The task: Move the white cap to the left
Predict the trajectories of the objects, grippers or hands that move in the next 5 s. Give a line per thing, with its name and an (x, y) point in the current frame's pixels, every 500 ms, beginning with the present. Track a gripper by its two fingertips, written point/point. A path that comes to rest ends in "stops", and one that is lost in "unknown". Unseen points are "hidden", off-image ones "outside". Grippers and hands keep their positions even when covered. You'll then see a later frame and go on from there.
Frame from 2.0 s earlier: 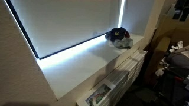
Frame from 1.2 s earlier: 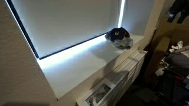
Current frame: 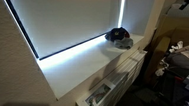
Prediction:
gripper: outside/(181, 9) (163, 13)/(154, 15) (160, 16)/(152, 19) (153, 25)/(144, 25) (148, 30)/(140, 31) (144, 33)/(136, 33) (140, 36)/(132, 36) (139, 37)/(131, 37) (141, 42)/(133, 42) (138, 40)/(130, 39) (132, 37)/(125, 37)

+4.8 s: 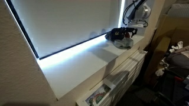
white cap: (123, 43) (123, 43) (123, 43) (123, 43) (123, 43) (123, 43) (123, 43) (122, 41) (118, 34) (111, 30) (103, 28)
navy cap with yellow brim: (118, 34) (118, 34) (118, 34) (118, 34) (118, 34) (118, 34) (118, 34) (117, 34) (114, 33) (110, 31) (109, 30)
gripper: (131, 37)/(123, 36) (133, 38)/(125, 37) (134, 40)/(126, 39) (136, 41)/(128, 41) (133, 42)/(125, 41) (133, 43)/(125, 42) (130, 44)/(127, 43) (128, 40)/(127, 40) (120, 24)/(120, 24) (110, 20)/(110, 20) (104, 19)/(103, 19)

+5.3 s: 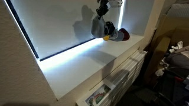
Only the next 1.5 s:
white cap: (99, 28) (93, 32) (88, 39) (80, 41)
gripper: (99, 19)/(99, 19) (91, 22)/(91, 22) (86, 30)/(85, 30) (77, 31)/(77, 31)

